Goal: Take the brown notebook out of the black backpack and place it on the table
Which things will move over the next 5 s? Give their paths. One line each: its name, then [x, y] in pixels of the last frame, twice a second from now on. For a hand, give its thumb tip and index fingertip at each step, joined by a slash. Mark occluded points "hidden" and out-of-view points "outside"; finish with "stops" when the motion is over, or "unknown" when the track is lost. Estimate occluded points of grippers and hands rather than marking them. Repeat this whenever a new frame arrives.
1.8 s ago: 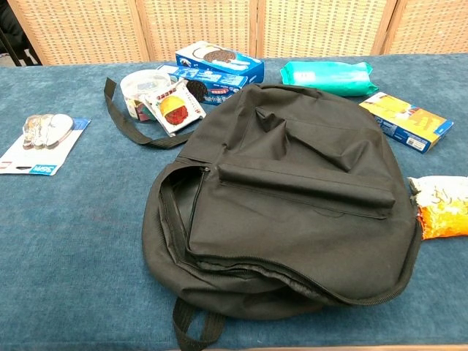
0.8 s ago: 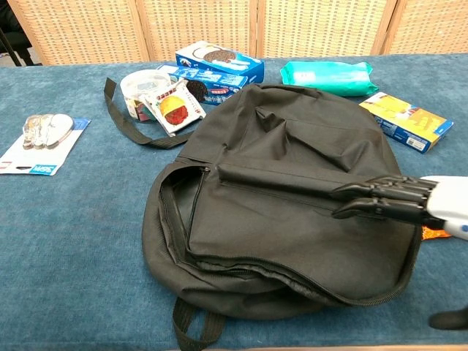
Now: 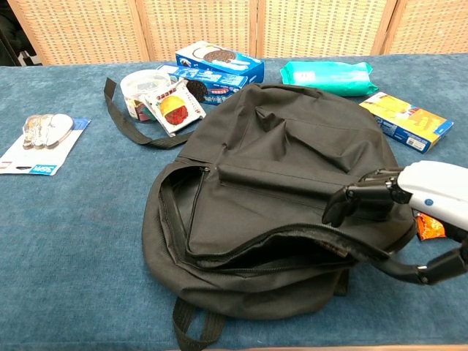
black backpack: [278, 205] [276, 203] [274, 198] [273, 192] [273, 192] [273, 191] [274, 187] [273, 184] [269, 183] [264, 181] [262, 179]
brown spiral notebook: [307, 186] [307, 185] [307, 182] [306, 179] [306, 179] [306, 179] [306, 179] [304, 177] [299, 175] [291, 173] [287, 172]
left robot hand: outside outside outside outside [105, 201]/[138, 138] [178, 231]/[202, 186] [217, 240]/[234, 200] [220, 228]/[228, 188] [203, 212]/[208, 171] [188, 210]/[192, 168] [193, 224]/[198, 181]
right robot hand: [363, 255]/[325, 222] [343, 203]/[326, 165] [330, 132]/[326, 101] [333, 97]/[332, 72] [334, 95]/[335, 74] [339, 93]/[341, 73] [343, 85]/[348, 68] [334, 75]/[344, 60] [308, 74]/[322, 59] [284, 70]/[302, 53] [277, 59]/[295, 44]

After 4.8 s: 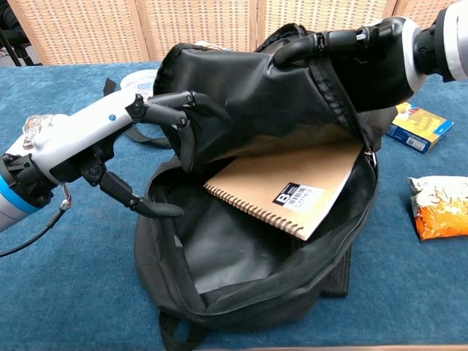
black backpack: [262, 179] [261, 179] [262, 179] [263, 178] [264, 175] [265, 171] [266, 173] [266, 182] [266, 189] [268, 200] [271, 203]
brown spiral notebook: [287, 172] [287, 172] [288, 172] [290, 173] [291, 169] [287, 158] [276, 159] [257, 145] [250, 117] [192, 54] [91, 0]
left robot hand: [183, 212]/[187, 170] [208, 243]/[215, 198] [227, 252]/[262, 179] [253, 246]/[292, 149] [268, 231]/[307, 138] [265, 185]/[309, 146] [254, 167]/[291, 164] [223, 130]/[252, 113] [204, 88]/[223, 62] [173, 29]/[192, 4] outside
right robot hand: [275, 60]/[294, 45] [279, 57]/[298, 42] [288, 58]/[306, 43] [296, 57]/[313, 41] [305, 51]/[323, 35] [315, 45]/[332, 30] [332, 50]/[346, 34] [345, 66]/[359, 50] [356, 85]/[369, 72] [359, 108]/[371, 94] [363, 121]/[375, 106]

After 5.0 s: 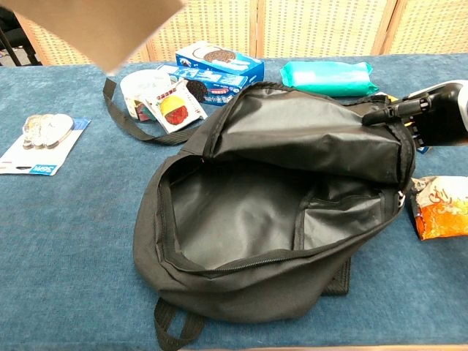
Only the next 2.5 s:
brown spiral notebook: [91, 0] [18, 77] [18, 152] [6, 196] stops
right robot hand: [363, 121]/[375, 106] [361, 136]/[376, 119] [369, 145]/[385, 124] [421, 104]/[419, 65] [455, 39]/[467, 3] outside

